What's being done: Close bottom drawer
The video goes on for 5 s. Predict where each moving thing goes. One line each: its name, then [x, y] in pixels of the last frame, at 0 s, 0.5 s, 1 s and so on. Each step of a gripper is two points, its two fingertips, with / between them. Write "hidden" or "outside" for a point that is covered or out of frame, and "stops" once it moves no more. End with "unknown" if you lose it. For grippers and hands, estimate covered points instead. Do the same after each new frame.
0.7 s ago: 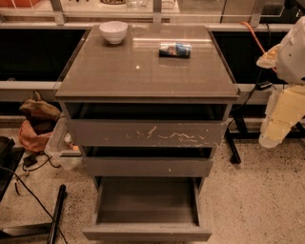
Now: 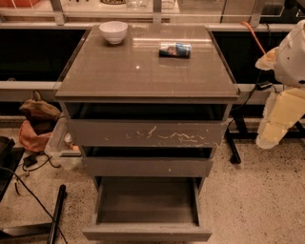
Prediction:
robot gripper with yellow fingers: [256, 65]/[263, 146] [243, 88]/[247, 162] [231, 111]/[231, 178] [216, 134]/[214, 196] [197, 158]/[193, 217] [182, 176]/[175, 233] [167, 196]/[159, 240] [154, 217]/[146, 242] [150, 228]/[142, 242] [149, 231]/[142, 242] [148, 242]/[141, 242]

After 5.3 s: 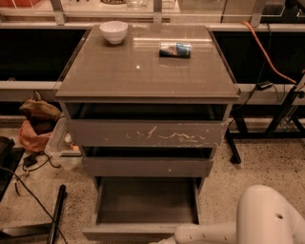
gray bottom drawer: [147, 208] [147, 205] [148, 196] [148, 194] [148, 192] [148, 190] [148, 187] [148, 185] stops
robot gripper with yellow fingers: [149, 242]/[140, 242] [154, 235]/[143, 242] [159, 223]/[146, 242] [160, 215]/[146, 241] [160, 208]/[146, 239] [161, 200]/[147, 235] [163, 193]/[147, 228] [160, 190]/[145, 224] [157, 186]/[143, 220] [163, 186]/[146, 219] [177, 183]/[155, 216]

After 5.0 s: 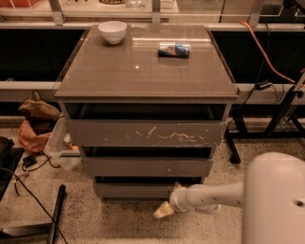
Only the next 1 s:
robot gripper with yellow fingers: [177, 183]/[155, 216] [188, 182]/[161, 217] [200, 182]/[167, 218]

